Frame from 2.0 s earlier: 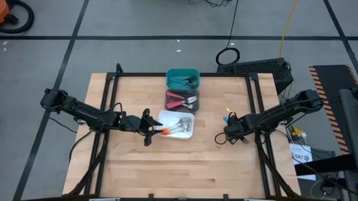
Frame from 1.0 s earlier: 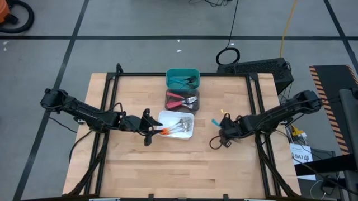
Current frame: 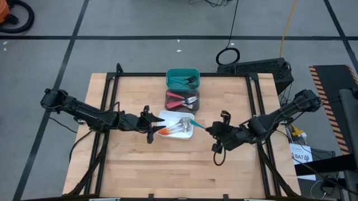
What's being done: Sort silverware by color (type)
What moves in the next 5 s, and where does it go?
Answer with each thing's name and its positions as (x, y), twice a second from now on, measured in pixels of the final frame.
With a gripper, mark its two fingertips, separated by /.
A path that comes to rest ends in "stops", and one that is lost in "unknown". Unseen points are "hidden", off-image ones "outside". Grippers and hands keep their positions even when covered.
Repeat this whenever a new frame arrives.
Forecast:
teal-handled utensil: (204, 128) (196, 115) (191, 102) (190, 87) (189, 74) (184, 69) (184, 69) (184, 70) (183, 71) (183, 73) (183, 78)
robot's right gripper: (206, 129)/(206, 129) (198, 117)/(198, 116) (193, 103)/(193, 103) (192, 89)/(193, 89) (192, 75)/(192, 75) (185, 71)/(185, 71) (188, 71)/(188, 71) (187, 74)/(187, 73) (185, 73)/(185, 73) (186, 76)/(186, 75) (186, 76)/(187, 74)

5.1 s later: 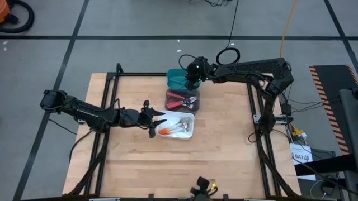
robot's left gripper: (166, 114)/(167, 120) (166, 115)/(167, 121) (168, 126)/(168, 126) (163, 123)/(163, 123) (155, 120)/(155, 120) (152, 119)/(152, 119) (146, 116)/(146, 116) (143, 114)/(143, 115) stops
robot's right gripper: (185, 77)/(186, 74) (190, 95)/(190, 93) (203, 108)/(203, 108) (206, 118)/(206, 118) (211, 124)/(211, 124) (214, 124)/(214, 124) (218, 124)/(218, 124) (221, 121)/(221, 121) stops

